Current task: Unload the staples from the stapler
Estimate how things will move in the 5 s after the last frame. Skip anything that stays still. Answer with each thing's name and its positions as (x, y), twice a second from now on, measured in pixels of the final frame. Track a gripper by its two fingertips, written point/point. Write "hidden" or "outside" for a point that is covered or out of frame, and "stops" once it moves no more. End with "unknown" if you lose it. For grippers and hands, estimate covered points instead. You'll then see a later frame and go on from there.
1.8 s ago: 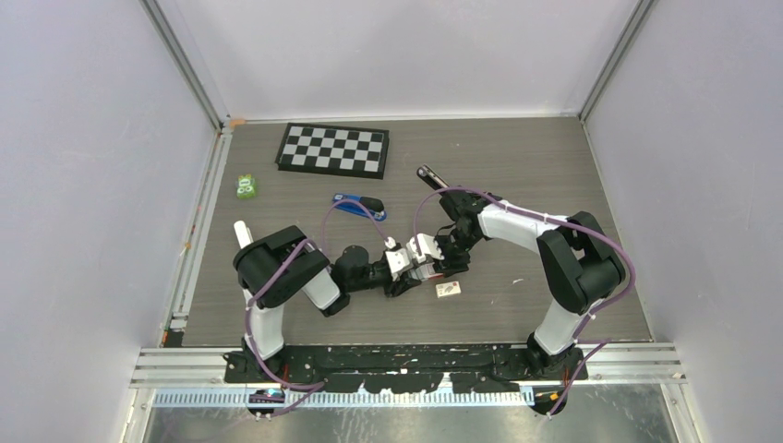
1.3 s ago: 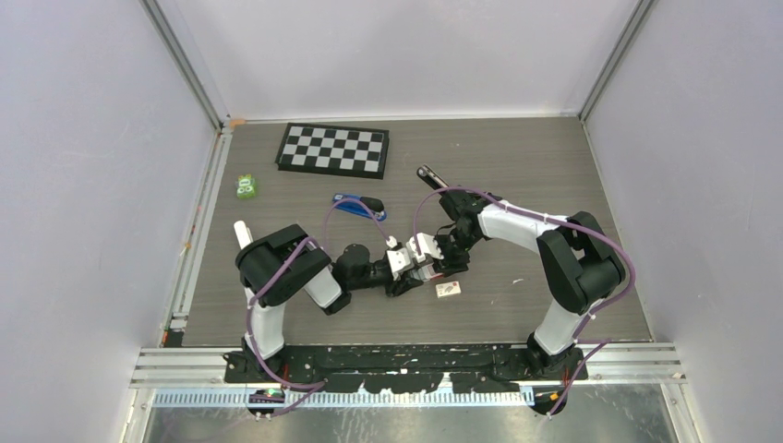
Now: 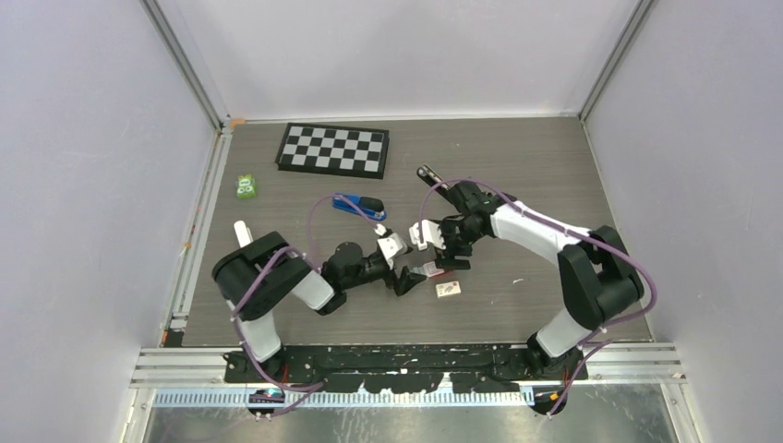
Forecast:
robot's left gripper: (413, 250)/(426, 275) (374, 238)/(400, 256) (363, 269)/(376, 267) (377, 280)/(387, 277) (395, 278)/(404, 275) (401, 278)/(407, 276) (404, 279)/(408, 277) stops
robot's right gripper: (445, 270)/(439, 244) (453, 260)/(452, 247) (462, 261)/(462, 256) (462, 262)/(463, 258) (461, 265)/(461, 261) (460, 265)/(460, 261) (458, 266)/(459, 262) (458, 265)/(458, 261) (455, 265)/(455, 261) stops

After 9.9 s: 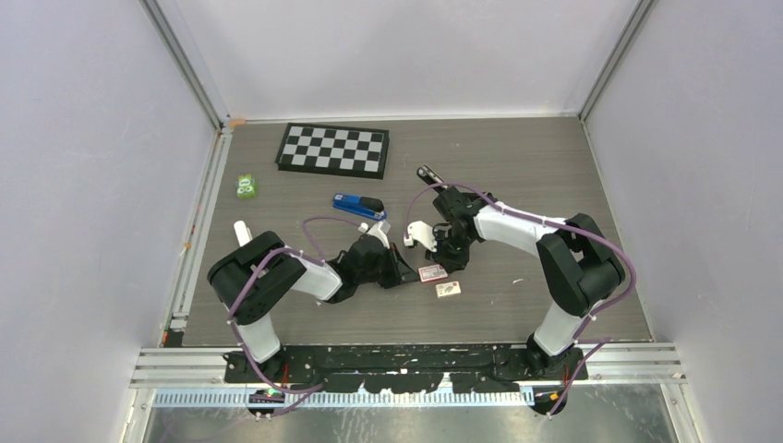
robot's left gripper: (418, 277)/(419, 276) (388, 265)/(397, 264) (314, 193)/(346, 203) (307, 200)/(339, 215) (303, 211)/(334, 230) (306, 219)/(336, 235) (305, 226)/(335, 242) stops
robot's right gripper: (448, 272)/(448, 266) (459, 252)/(459, 247) (493, 218)/(516, 181) (499, 207)/(529, 181) (498, 212)/(520, 186) (498, 203)/(517, 184) (500, 195)/(518, 181) (502, 190)/(520, 179) stops

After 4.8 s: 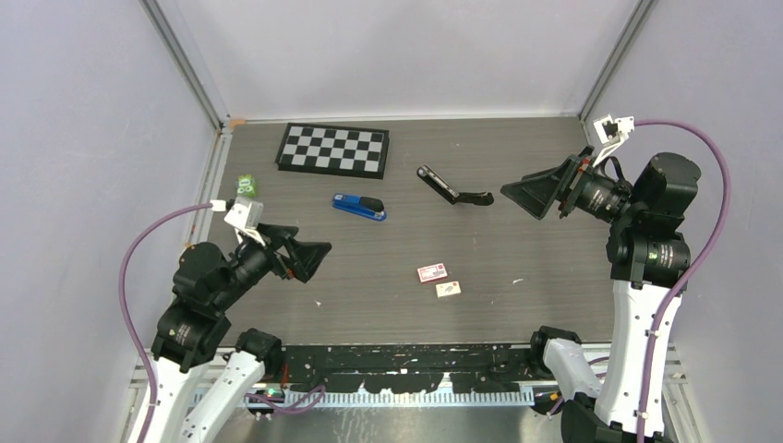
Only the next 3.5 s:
robot's left gripper: (300, 228)/(331, 242) (296, 227)/(328, 240) (255, 214)/(297, 216) stops
robot's right gripper: (505, 185)/(523, 177) (505, 185)/(523, 176) (536, 162)/(571, 169) (547, 159)/(587, 166) (544, 160)/(583, 167) stops

